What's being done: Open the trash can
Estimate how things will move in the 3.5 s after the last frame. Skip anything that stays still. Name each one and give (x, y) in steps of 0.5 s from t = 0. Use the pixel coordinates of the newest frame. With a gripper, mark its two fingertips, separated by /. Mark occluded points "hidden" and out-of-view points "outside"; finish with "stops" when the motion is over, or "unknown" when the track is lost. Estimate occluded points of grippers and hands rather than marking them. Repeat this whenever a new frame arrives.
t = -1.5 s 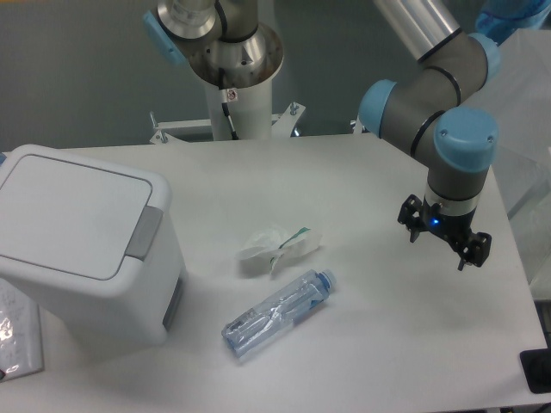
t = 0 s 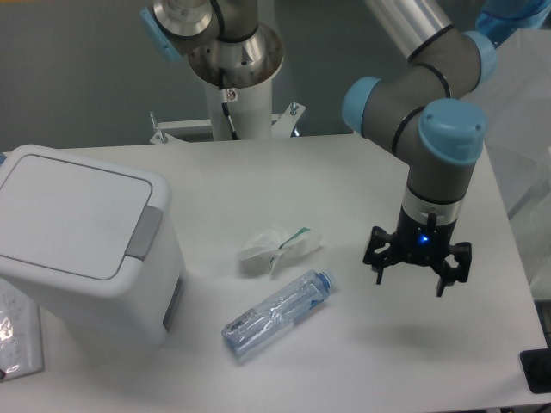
white trash can lid: (69, 215) (69, 215) (69, 215) (69, 215) (69, 215) (69, 215) (53, 203) (2, 168)
gripper: (438, 292)/(382, 282) (416, 298)/(357, 284) (390, 292)/(325, 278) (300, 271)/(233, 253) (231, 253)/(168, 230) (222, 257)/(160, 233) (212, 264)/(152, 240) (215, 265)/(152, 239)

